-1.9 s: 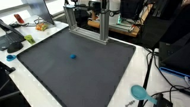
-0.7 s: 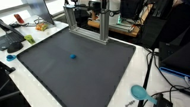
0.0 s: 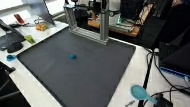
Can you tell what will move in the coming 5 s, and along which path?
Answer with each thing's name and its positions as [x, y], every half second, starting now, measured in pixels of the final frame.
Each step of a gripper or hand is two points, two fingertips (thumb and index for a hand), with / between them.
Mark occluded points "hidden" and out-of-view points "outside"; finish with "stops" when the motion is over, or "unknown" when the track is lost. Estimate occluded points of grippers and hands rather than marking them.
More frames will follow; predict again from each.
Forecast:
wooden roller with black grip block: [94, 17] [94, 17] [94, 17] [94, 17] [94, 17] [94, 17] [93, 16] [91, 16] [88, 15] [80, 17] [75, 25]
gripper: outside/[94, 2] [83, 0]/[94, 3] [85, 3]/[96, 6] [87, 5]/[97, 7] [88, 5]/[98, 7] [89, 5]/[98, 7] [91, 6]/[96, 8] [90, 6]/[95, 7] [86, 4]/[91, 5] [74, 4]/[80, 5] [68, 19]/[73, 21]

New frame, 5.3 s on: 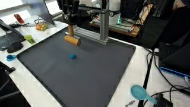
wooden roller with black grip block: [71, 31] [70, 38] [69, 45] [70, 47] [70, 48] [70, 48] stops
gripper: [67, 19]/[72, 21] [66, 28]/[70, 30] [65, 35]/[70, 37] [66, 38]/[70, 40] [66, 39]/[70, 41] [66, 39]/[70, 41] [66, 39]/[71, 42] stops

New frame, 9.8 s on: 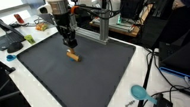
wooden roller with black grip block: [72, 50] [72, 50] [73, 52] [73, 54] [74, 55] [74, 55] [73, 55] [72, 51] [74, 44] [75, 41] [75, 42]
gripper: [67, 42]/[72, 44] [67, 42]/[72, 44] [66, 43]/[72, 44] [68, 46]/[74, 47] [69, 46]/[75, 47] [70, 46]/[76, 47] [69, 46]/[75, 48] [69, 42]/[74, 44] [69, 35]/[75, 36] [71, 31]/[78, 31] [72, 33]/[80, 32]

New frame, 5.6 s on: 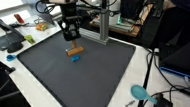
wooden roller with black grip block: [74, 44] [76, 47] [77, 49] [76, 49] [75, 49] [75, 49] [74, 49] [74, 49] stops
human hand: outside outside outside outside [182, 1]/[180, 3] [181, 1]/[179, 3] [179, 1]/[177, 4] [177, 1]/[176, 5] [177, 1]/[175, 6] [176, 2]/[175, 7] [176, 2]/[174, 7]
gripper: [70, 37]/[76, 35] [73, 43]/[79, 40] [72, 43]/[78, 41] [72, 43]/[78, 41] [70, 44]/[76, 41] [70, 44]/[75, 41] [69, 44]/[75, 41] [68, 44]/[74, 41] stops

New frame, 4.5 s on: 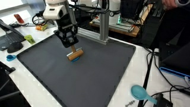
wooden roller with black grip block: [73, 48] [73, 48] [73, 48] [72, 48] [72, 48] [71, 48] [70, 48] stops
human hand: [176, 2]/[175, 7] [176, 2]/[174, 7] [176, 2]/[174, 7] [177, 2]/[175, 8] [177, 2]/[175, 8] [178, 2]/[176, 8] [181, 2]/[179, 7] [187, 1]/[184, 6] outside outside outside

